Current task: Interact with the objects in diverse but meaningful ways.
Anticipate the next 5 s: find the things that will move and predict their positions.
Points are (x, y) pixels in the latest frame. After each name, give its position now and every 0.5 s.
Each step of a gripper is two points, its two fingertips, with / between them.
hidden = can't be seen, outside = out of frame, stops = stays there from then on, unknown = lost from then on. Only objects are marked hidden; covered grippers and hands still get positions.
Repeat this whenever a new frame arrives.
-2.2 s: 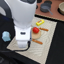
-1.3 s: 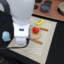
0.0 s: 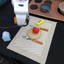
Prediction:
toy bread loaf: (20, 20) (22, 23) (21, 27) (20, 28) (20, 29) stops
gripper: (20, 21)/(20, 18) (21, 24)/(21, 21) (20, 27)/(20, 24) (19, 28)/(19, 26) (19, 30)/(19, 28) (19, 27)/(18, 24) (16, 21)/(16, 19) (13, 23)/(13, 20) (9, 29)/(10, 26) (6, 33)/(7, 30) (5, 31)/(6, 28)

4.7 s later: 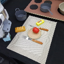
light blue milk carton: (6, 36) (6, 36) (6, 36) (6, 36) (6, 36) (6, 36) (6, 37) (6, 37) (7, 38) (11, 37) (17, 38)
gripper: (6, 33)/(7, 30) (5, 31)/(6, 28) (5, 33)/(5, 30) (5, 33)/(6, 30) (6, 33)/(6, 31) (6, 35)/(6, 32) (5, 37)/(5, 34) (4, 38)/(4, 35) (4, 39)/(4, 36) (7, 37)/(8, 34) (15, 38)/(15, 35)

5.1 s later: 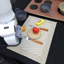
light blue milk carton: (19, 38) (22, 41) (25, 44) (26, 45) hidden (26, 45) stops
gripper: (16, 38)/(16, 35) (21, 42)/(21, 38) (24, 46)/(23, 42) (25, 46)/(24, 43) (27, 46)/(26, 42) (30, 37)/(28, 33) (34, 26)/(32, 22) (36, 17)/(34, 14) (32, 11)/(30, 8) (35, 8)/(33, 5) (37, 11)/(37, 8)

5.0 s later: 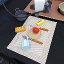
gripper: (37, 11)/(37, 8) (38, 16)/(38, 13) (37, 20)/(39, 18) (36, 23)/(37, 21) (35, 26)/(36, 24) (35, 27)/(37, 25) (35, 30)/(37, 27) (35, 32)/(37, 30) (35, 33)/(37, 31) (35, 33)/(37, 31) (37, 30)/(39, 28)

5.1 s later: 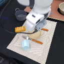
red toy tomato: hidden (36, 14) (31, 6) (26, 3) (23, 4) (22, 8) (22, 11) (22, 13) (22, 15) stops
gripper: (37, 28)/(40, 26) (35, 15)/(38, 13) (30, 5)/(33, 3) (24, 3)/(27, 1) (21, 5)/(23, 3) (21, 8)/(23, 7) (21, 12)/(23, 11) (21, 13)/(22, 11) (21, 11)/(22, 9) (26, 1)/outside outside

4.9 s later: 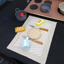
red toy tomato: (22, 15) (22, 15) (23, 15) (24, 15) stops
gripper: outside (32, 1)/outside (33, 1)/outside (31, 2)/(34, 1) (31, 3)/(33, 1) outside outside (37, 1)/outside (38, 1)/(41, 0) (40, 2)/(42, 1) (40, 3)/(43, 3)

